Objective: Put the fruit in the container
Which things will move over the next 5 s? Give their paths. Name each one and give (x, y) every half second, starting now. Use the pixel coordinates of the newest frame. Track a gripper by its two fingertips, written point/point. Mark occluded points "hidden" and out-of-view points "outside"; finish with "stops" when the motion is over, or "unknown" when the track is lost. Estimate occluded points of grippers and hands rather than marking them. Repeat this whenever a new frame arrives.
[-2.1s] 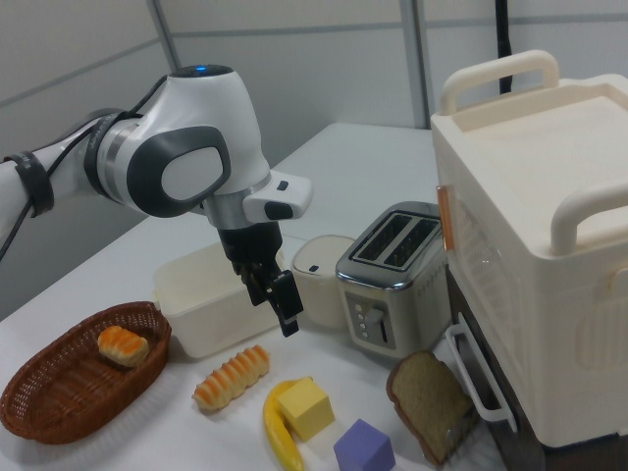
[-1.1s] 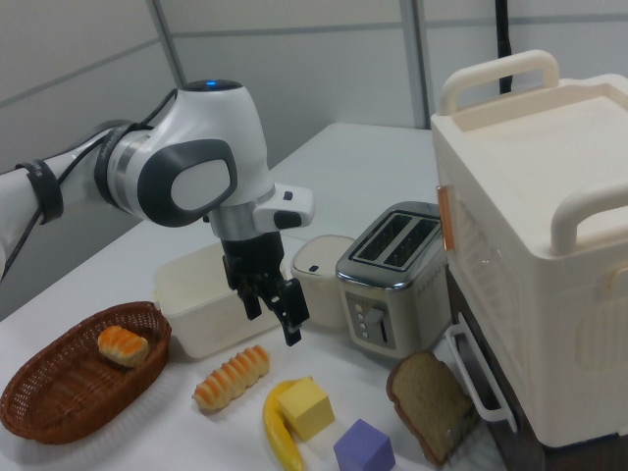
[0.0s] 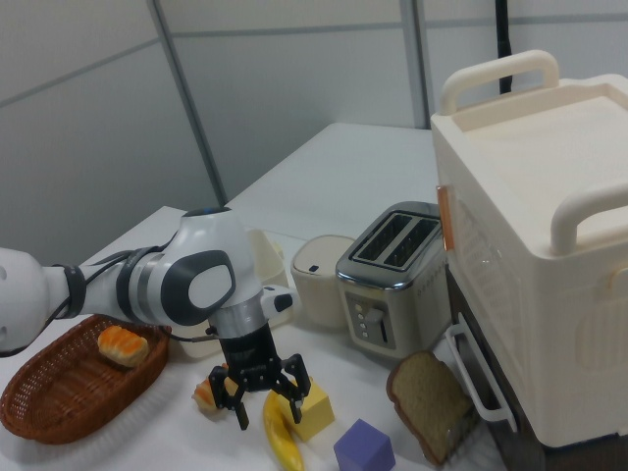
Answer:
yellow banana: (278, 422) (278, 422) (278, 422) (277, 419) (276, 412) (275, 405) (269, 393) (259, 379) (249, 364) (261, 381) (267, 390)
yellow cube: (306, 408) (306, 408) (306, 408) (309, 408) (317, 408) (325, 407) stops
gripper: (297, 420)/(248, 426) (299, 411)/(252, 425) (280, 407)/(236, 427) (288, 425)/(247, 446) (317, 425)/(286, 442) (293, 424)/(277, 433) (250, 372)/(233, 378) (211, 290)/(194, 290) (201, 280)/(188, 275) (200, 283)/(184, 273) (211, 271)/(195, 260)

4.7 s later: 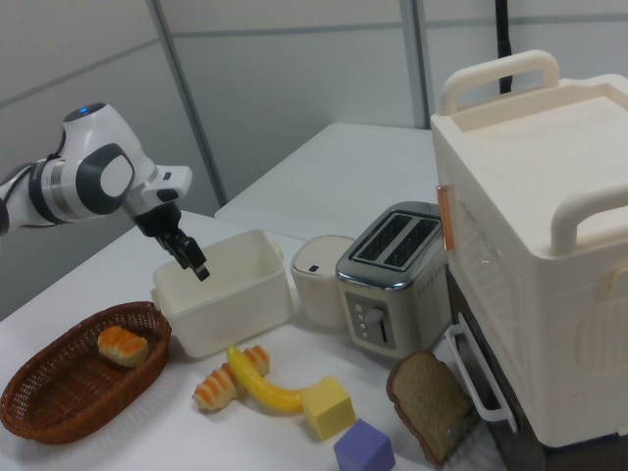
yellow banana: (267, 390) (267, 390) (267, 390) (268, 392) (268, 396) (262, 387) (244, 359) (227, 330) (219, 296) (211, 263) hidden
gripper: (205, 278)/(189, 267) (223, 284)/(204, 271) (264, 344)/(219, 341) (269, 361)/(221, 374) (280, 379)/(238, 392) (265, 387)/(243, 395) (254, 357)/(235, 363) (223, 309)/(205, 313) (195, 271)/(181, 270) (204, 246)/(194, 241) (211, 258)/(190, 243)

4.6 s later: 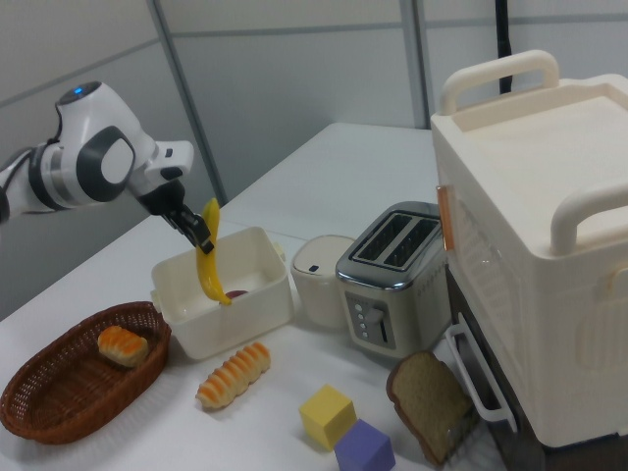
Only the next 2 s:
gripper: (209, 250)/(200, 245) (212, 255)/(190, 239) (217, 251)/(197, 233) (237, 283)/(213, 266) (289, 316)/(256, 296)

